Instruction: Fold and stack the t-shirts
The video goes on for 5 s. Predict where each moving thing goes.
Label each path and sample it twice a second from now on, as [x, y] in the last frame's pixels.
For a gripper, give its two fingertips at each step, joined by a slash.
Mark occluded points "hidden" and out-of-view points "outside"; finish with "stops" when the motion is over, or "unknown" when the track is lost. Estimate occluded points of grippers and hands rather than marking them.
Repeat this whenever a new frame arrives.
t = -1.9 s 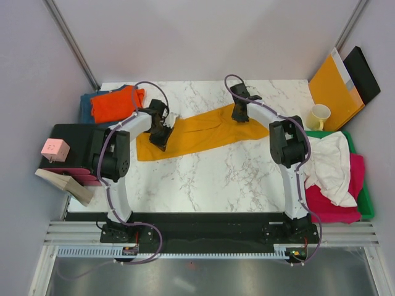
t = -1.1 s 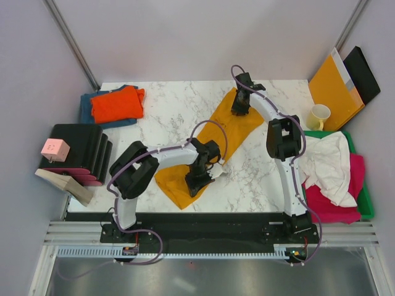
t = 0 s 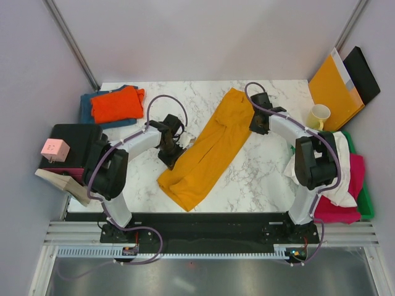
mustard yellow t-shirt: [212, 149] [212, 149] [214, 149] [219, 156] [219, 156] [220, 157] [220, 157] [215, 154] [205, 147] [202, 145] [202, 145]
robot's left gripper: [172, 168]/[172, 168] [173, 173]/[173, 173] [178, 180]/[178, 180] [196, 199]/[196, 199] [192, 167]/[194, 170] [205, 128]/[206, 129] [208, 120]/[210, 121] [201, 119]/[202, 120] [182, 114]/[184, 115] [163, 107]/[173, 112] [150, 141]/[157, 144]
robot's right gripper: [255, 131]/[258, 131] [253, 120]/[255, 121] [244, 114]/[247, 115] [231, 109]/[237, 111] [235, 100]/[245, 104] [253, 122]/[253, 122] [258, 146]/[258, 146] [257, 144]/[257, 144] [255, 145]/[255, 145] [248, 157]/[250, 157] [223, 134]/[223, 134]

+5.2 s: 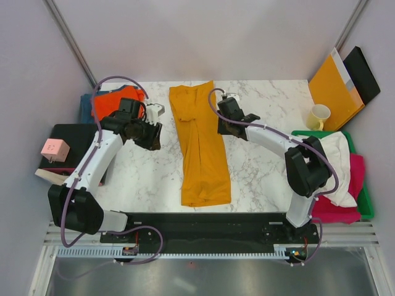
robot's left gripper: [153, 144]/[160, 148] [155, 159]/[162, 162] [142, 148]/[154, 151] [141, 147]/[158, 153] [134, 136]/[153, 140] [133, 138]/[152, 141] [133, 138]/[152, 141] [163, 129]/[184, 126] [181, 165]/[196, 163] [182, 175]/[199, 174] [176, 202]/[188, 200]
robot's right gripper: [221, 129]/[221, 129] [228, 166]/[235, 165] [257, 152]/[268, 153] [263, 147]/[276, 149] [252, 139]/[267, 141] [238, 143]/[252, 142] [239, 143]/[254, 143] [231, 136]/[246, 135] [231, 140]/[232, 140] [230, 154]/[238, 154] [235, 169]/[243, 168]

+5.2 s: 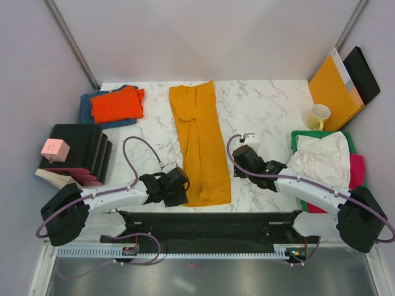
mustard yellow t-shirt: [202, 145] [202, 145] [202, 145] [202, 145] [203, 147] [204, 151] [202, 150] [201, 144] [200, 136] [200, 130] [200, 128]
robot's left gripper: [178, 203]/[187, 201] [185, 203]/[185, 203] [185, 204]/[185, 204] [185, 204]/[185, 204] [185, 204]/[185, 204] [182, 208]/[182, 208] [192, 204]/[192, 204] [195, 187]/[195, 187] [183, 162]/[183, 162] [182, 138]/[182, 138] [181, 133]/[181, 133]
robot's right gripper: [235, 168]/[244, 168] [236, 177]/[246, 176] [227, 193]/[238, 192] [226, 195]/[232, 195] [234, 200]/[234, 200] [233, 205]/[233, 205] [231, 200]/[231, 200] [223, 180]/[223, 180] [226, 154]/[226, 154] [226, 131]/[226, 131] [220, 123]/[220, 123]

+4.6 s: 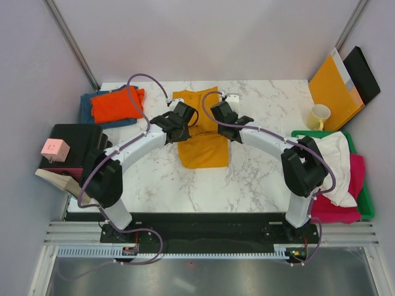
mustard yellow t-shirt: [201, 129] [200, 128] [199, 126] [200, 126] [200, 126] [202, 129] [204, 145] [203, 154] stops
robot's left gripper: [182, 137]/[182, 137] [181, 132]/[181, 132] [181, 128]/[181, 128] [175, 125]/[191, 123] [180, 143]/[196, 141] [188, 158]/[198, 157] [186, 174]/[196, 173] [181, 183]/[200, 183] [173, 200]/[191, 199] [177, 200]/[191, 198] [186, 197]/[188, 197]
robot's right gripper: [226, 128]/[226, 128] [219, 123]/[219, 123] [220, 120]/[220, 120] [216, 118]/[226, 118] [215, 138]/[223, 138] [221, 149]/[225, 149] [224, 169]/[228, 169] [229, 175]/[240, 176] [236, 191]/[247, 190] stops

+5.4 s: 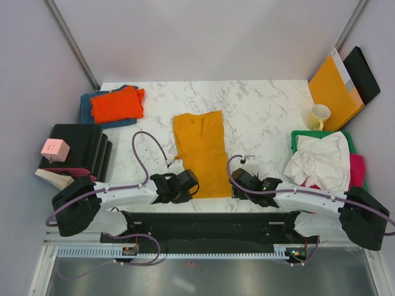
mustard yellow t-shirt: [203, 155] [203, 155] [203, 155] [203, 155] [206, 158] [209, 159] [208, 152] [207, 144] [207, 140] [206, 135] [204, 133]
robot's left gripper: [187, 197]/[187, 197] [187, 197]/[187, 197] [189, 196]/[189, 196] [189, 196]/[189, 196] [187, 198]/[187, 198] [191, 193]/[191, 193] [191, 172]/[191, 172] [185, 149]/[185, 149] [190, 128]/[190, 128] [188, 123]/[188, 123] [176, 123]/[193, 120]
robot's right gripper: [233, 191]/[244, 191] [229, 188]/[240, 188] [228, 185]/[239, 185] [229, 192]/[239, 192] [229, 196]/[229, 196] [231, 197]/[231, 197] [224, 173]/[224, 173] [232, 145]/[232, 145] [232, 128]/[232, 128] [227, 119]/[227, 119] [219, 114]/[227, 115]

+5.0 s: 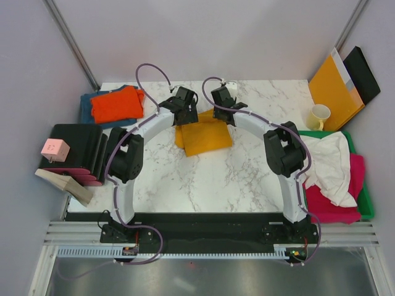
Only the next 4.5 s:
mustard yellow t-shirt: [204, 133] [204, 133] [205, 132] [204, 129] [205, 133] [206, 138] [206, 141] [205, 142] stops
robot's left gripper: [176, 123]/[193, 120] [192, 127]/[192, 127] [194, 137]/[194, 137] [192, 144]/[192, 144] [191, 147]/[191, 147] [187, 154]/[187, 154] [194, 140]/[202, 139] [203, 154]/[203, 154] [202, 155]/[204, 155] [185, 138]/[203, 137]
robot's right gripper: [219, 113]/[227, 114] [218, 121]/[218, 121] [215, 121]/[215, 121] [211, 111]/[211, 111] [216, 116]/[216, 116] [224, 136]/[224, 136] [219, 115]/[222, 115] [219, 119]/[219, 119] [216, 122]/[216, 122] [219, 87]/[225, 88]

